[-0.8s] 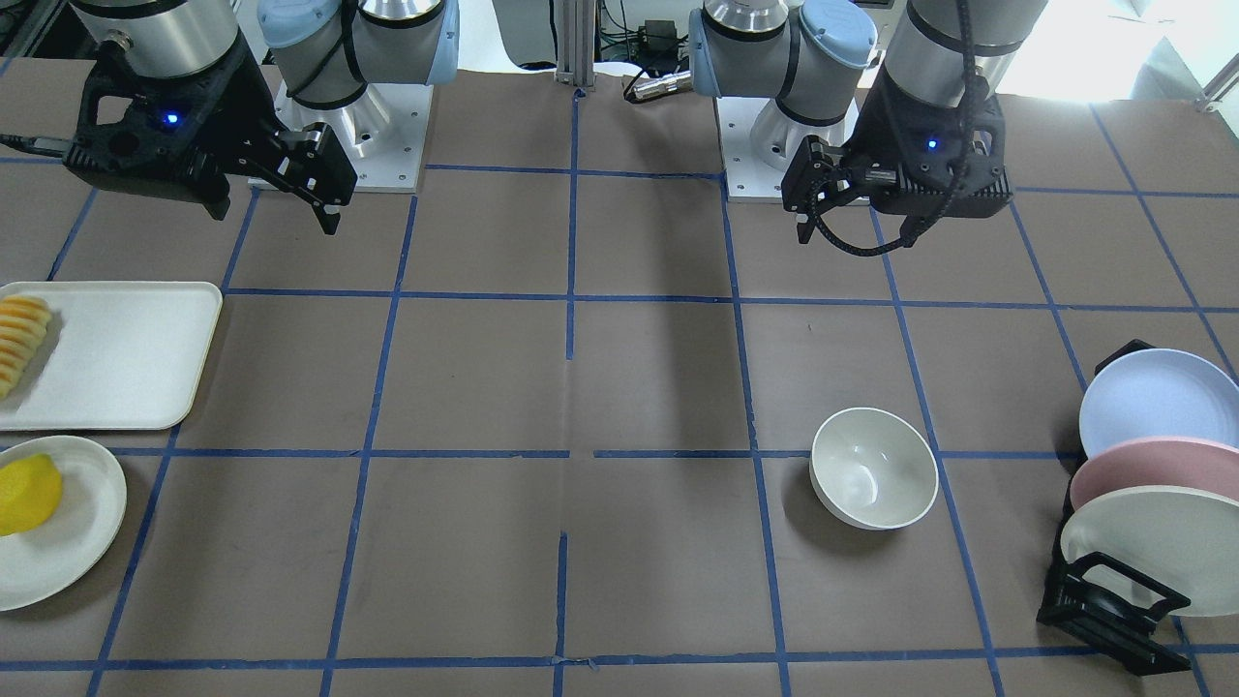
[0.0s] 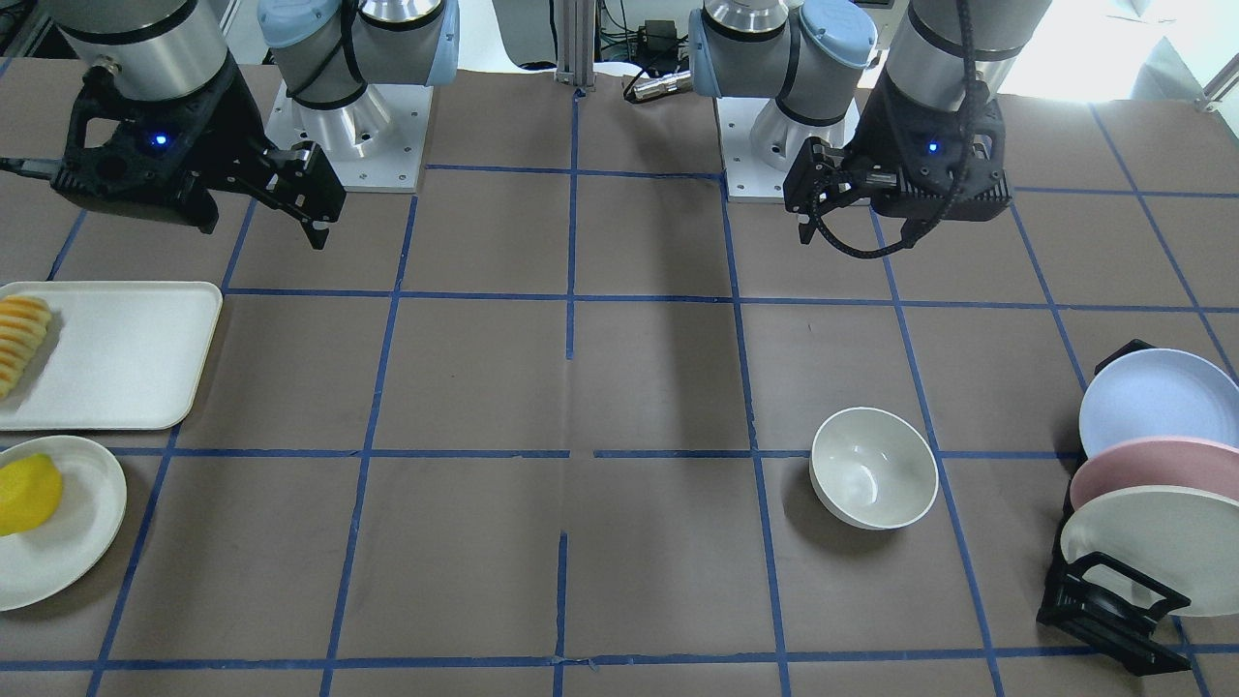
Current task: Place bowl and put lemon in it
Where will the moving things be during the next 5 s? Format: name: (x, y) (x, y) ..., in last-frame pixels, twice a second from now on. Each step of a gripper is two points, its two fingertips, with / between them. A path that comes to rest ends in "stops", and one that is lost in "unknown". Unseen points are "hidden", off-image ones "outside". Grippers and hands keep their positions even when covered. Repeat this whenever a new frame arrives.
white bowl: (873, 469) (873, 469) (873, 469) (873, 469) (861, 464) (832, 452) (751, 440) (615, 427) (556, 426) (561, 432) (566, 438)
yellow lemon: (23, 494) (23, 494) (23, 494) (23, 494) (22, 496) (18, 501) (22, 485) (36, 448) (137, 431) (308, 428) (480, 426)
robot's left gripper: (900, 245)/(808, 241) (984, 316)/(902, 310) (982, 434)/(911, 430) (956, 472)/(894, 469) (923, 478)/(905, 477) (911, 466)/(911, 466) (768, 439)/(768, 439) (639, 435)/(639, 435) (615, 439)/(609, 439) (690, 451)/(636, 449) (761, 377)/(679, 375)
robot's right gripper: (317, 240)/(216, 226) (134, 316)/(29, 306) (19, 418)/outside (34, 461)/outside (66, 479)/outside (58, 486)/outside (30, 479)/outside (46, 434)/outside (175, 409)/(110, 412) (367, 403)/(310, 401) (522, 409)/(470, 406)

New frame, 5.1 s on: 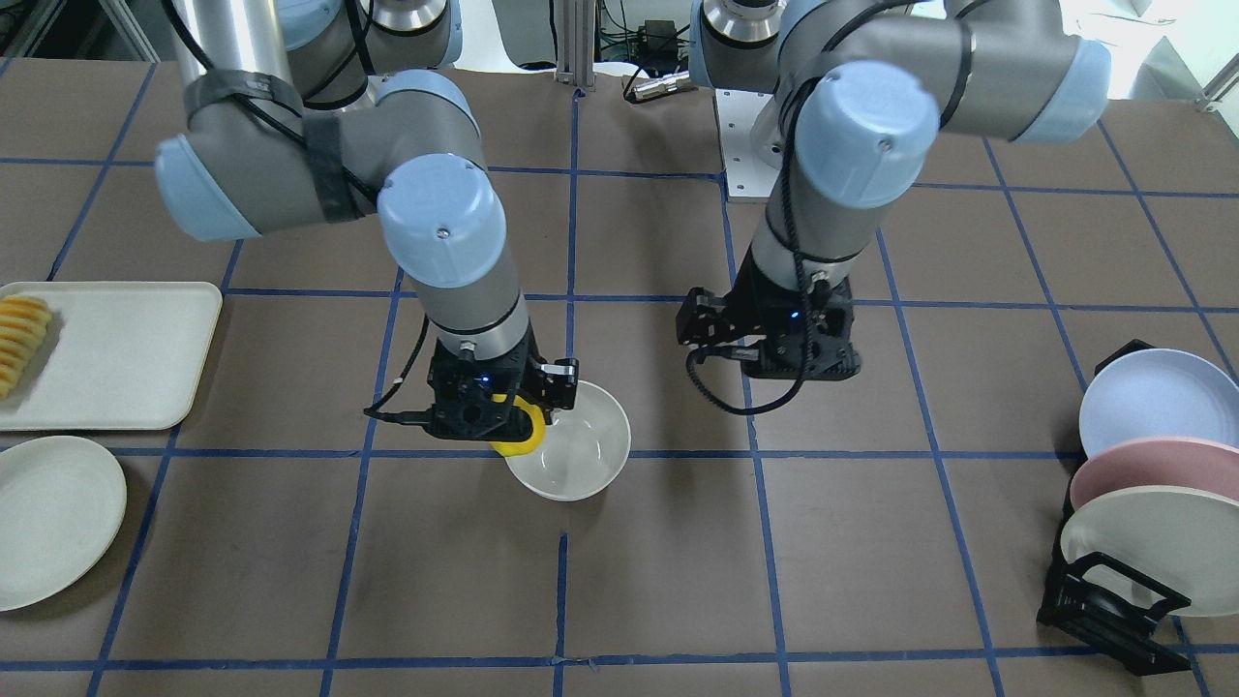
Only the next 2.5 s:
yellow lemon: (515, 426) (566, 445) stops
robot's left gripper: (786, 357)/(702, 355) (859, 267)/(767, 261) (893, 252)/(800, 247) (914, 243)/(820, 242) stops
robot's right gripper: (544, 414)/(493, 412) (591, 432)/(544, 435) (595, 439)/(548, 443) (597, 401)/(521, 405) (479, 292)/(388, 289) (382, 224)/(286, 216)

